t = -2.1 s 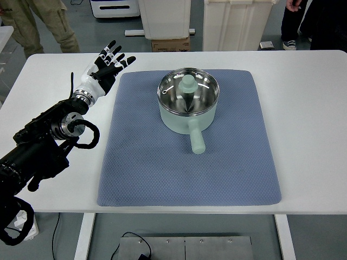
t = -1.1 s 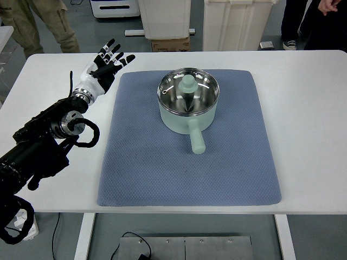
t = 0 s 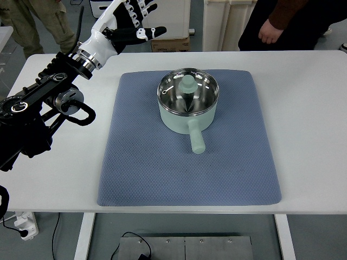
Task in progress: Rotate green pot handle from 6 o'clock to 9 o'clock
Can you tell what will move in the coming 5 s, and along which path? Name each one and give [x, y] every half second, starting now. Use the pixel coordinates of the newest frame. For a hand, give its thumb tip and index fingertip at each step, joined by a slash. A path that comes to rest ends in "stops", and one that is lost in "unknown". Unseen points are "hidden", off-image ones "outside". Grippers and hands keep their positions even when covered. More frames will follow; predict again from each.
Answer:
green pot with lid: [189, 104] [189, 104] [189, 104] [189, 104] [189, 104] [188, 104] [187, 103] [186, 103] [185, 103] [183, 101] [179, 99]
left robot hand: [165, 30]/[147, 0] [181, 86]/[197, 51] [197, 142]/[246, 102] [191, 164]/[247, 133] [179, 177]/[236, 160] [167, 180]/[222, 169] [159, 177]/[213, 168] [147, 173]/[200, 166] [133, 168]/[185, 165] [116, 157]/[167, 155] [102, 140]/[152, 135]
bystander's hand: [260, 37]/[264, 42] [159, 22]/[163, 27] [59, 6]/[63, 12] outside outside outside outside outside outside outside [4, 25]/[1, 32]

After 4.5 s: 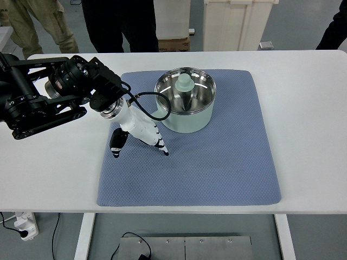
green pot with lid: [183, 101] [179, 99] [177, 97] stops
left robot hand: [116, 157]/[168, 155] [102, 140]/[152, 135] [97, 133]/[145, 127] [97, 132]/[145, 125] [124, 163]/[178, 159] [176, 145]/[231, 109] [170, 72]/[187, 32] [145, 31]/[140, 2] [130, 28]/[121, 12] [120, 37]/[108, 29] [113, 45]/[99, 41]

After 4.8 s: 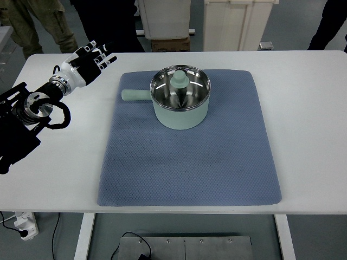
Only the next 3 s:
left robot hand: [114, 43]/[100, 40] [112, 48]/[98, 43] [111, 53]/[96, 46] [120, 53]/[102, 45] [122, 52]/[103, 44] [123, 52]/[104, 43] [122, 51]/[104, 41]

